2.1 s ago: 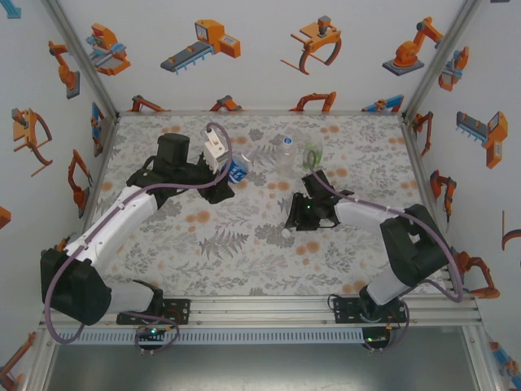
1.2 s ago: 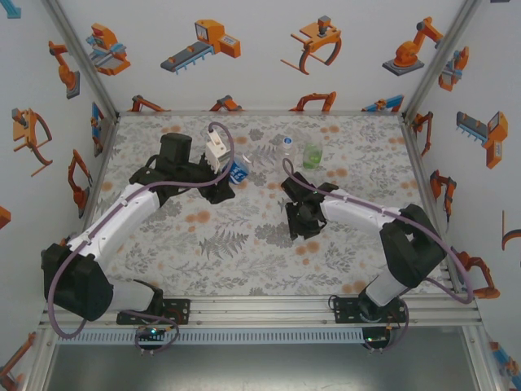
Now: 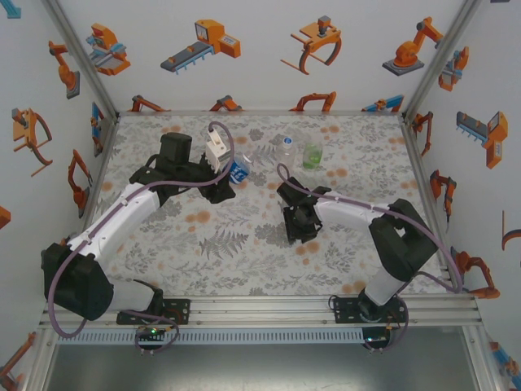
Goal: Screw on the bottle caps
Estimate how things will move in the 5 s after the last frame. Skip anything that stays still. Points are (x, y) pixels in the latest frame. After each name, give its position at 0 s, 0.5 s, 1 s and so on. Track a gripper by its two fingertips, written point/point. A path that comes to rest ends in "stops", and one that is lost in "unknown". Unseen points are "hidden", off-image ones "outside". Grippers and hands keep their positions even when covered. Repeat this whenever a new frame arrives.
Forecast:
white and blue bottle cap: (297, 241) (282, 239) (280, 227) (283, 223) (287, 219) (286, 225) (288, 231) hidden (306, 226) stops
robot's right gripper: (290, 230)/(300, 229) (277, 225)/(282, 225) (282, 213)/(290, 217) (297, 213)/(307, 216) (289, 207)/(299, 209) (280, 214)/(290, 214) (285, 217)/(290, 217) (304, 210)/(309, 208) (295, 217)/(302, 212) (291, 221)/(301, 214) (295, 216)/(306, 214)

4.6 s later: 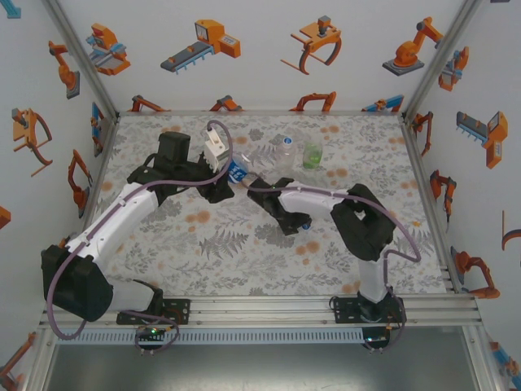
clear bottle with blue label: (236, 170) (236, 171) (236, 171) (236, 171) (236, 171) (236, 171) (238, 182) (239, 200) (241, 205) stops
white and blue bottle cap: (306, 226) (303, 224) (299, 223) (299, 222) (299, 222) (300, 219) hidden (268, 185) (262, 195) (261, 198) (261, 199)
robot's left gripper: (230, 170)/(238, 182) (230, 171)/(238, 182) (230, 171)/(239, 182) (230, 171)/(239, 183) (230, 171)/(239, 183) (230, 172)/(239, 183) (233, 178)/(239, 192) (239, 197)/(239, 215) stops
robot's right gripper: (292, 220)/(303, 214) (294, 215)/(305, 214) (292, 211)/(302, 210) (292, 213)/(303, 212) (293, 211)/(302, 211) (293, 209)/(302, 208) (277, 170)/(285, 166) (264, 178)/(267, 169) (261, 189)/(261, 179) (259, 194)/(259, 184) (257, 197)/(256, 186)

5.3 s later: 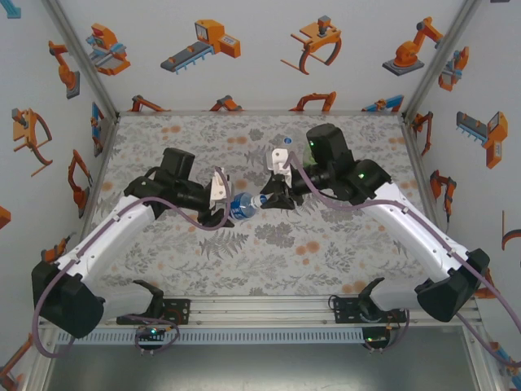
robot's right gripper: (256, 201)/(254, 189) (255, 204)/(255, 192) (255, 199)/(257, 189) (256, 185)/(261, 181) (263, 178)/(268, 184) (269, 167)/(278, 160) (260, 198)/(258, 178) (259, 201)/(258, 186) (257, 189)/(259, 180) (262, 173)/(267, 179) (261, 184)/(267, 172)

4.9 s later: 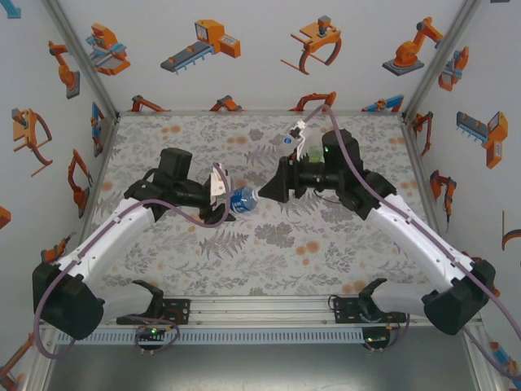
robot's right gripper: (260, 176)/(269, 170) (261, 200)/(261, 182) (257, 198)/(257, 185) (255, 190)/(257, 182) (261, 177)/(266, 182) (259, 179)/(267, 168) (259, 200)/(258, 184) (256, 195)/(256, 192) (262, 181)/(266, 182) (262, 171)/(274, 176) (261, 197)/(263, 179)

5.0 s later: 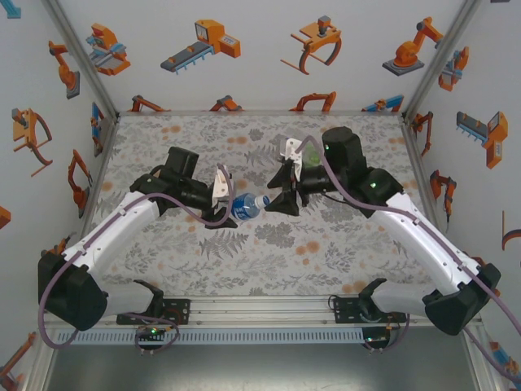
clear bottle with blue label: (246, 208) (246, 208) (245, 209) (245, 208) (245, 208) (245, 208) (245, 209) (243, 208) (246, 205) (279, 190) (302, 173)
white and blue bottle cap: (263, 201) (263, 201) (263, 203) (263, 202) (262, 201) (262, 202) (262, 203) (259, 201) (262, 195) (288, 178) (306, 162)
robot's left gripper: (245, 202)/(243, 219) (245, 202)/(243, 220) (245, 204)/(243, 221) (241, 203)/(240, 220) (244, 203)/(243, 220) (245, 203)/(243, 220) (246, 204)/(243, 221) (244, 204)/(242, 221) (244, 196)/(241, 226) (244, 192)/(242, 223) (244, 191)/(242, 222)
robot's right gripper: (261, 197)/(263, 179) (261, 204)/(260, 189) (258, 202)/(258, 192) (258, 184)/(264, 186) (258, 174)/(269, 178) (259, 200)/(261, 180) (258, 205)/(257, 192) (256, 191)/(259, 185) (260, 180)/(266, 181) (285, 164)/(293, 164) (304, 143)/(312, 142)

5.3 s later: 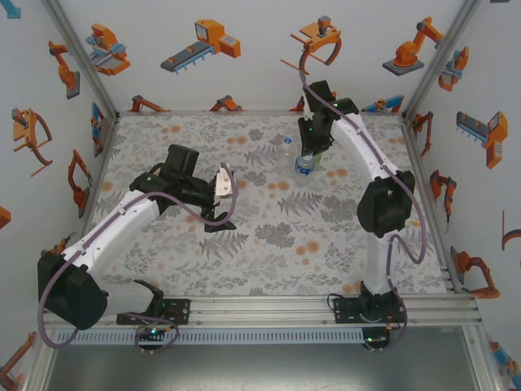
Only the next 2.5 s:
robot's left gripper: (244, 191)/(242, 222) (244, 191)/(242, 222) (233, 175)/(242, 203) (184, 173)/(209, 187) (158, 185)/(184, 188) (155, 185)/(181, 185)
robot's right gripper: (303, 142)/(311, 141) (292, 142)/(319, 139) (317, 134)/(347, 132) (345, 178)/(373, 179) (354, 181)/(382, 185) (357, 182)/(385, 188)

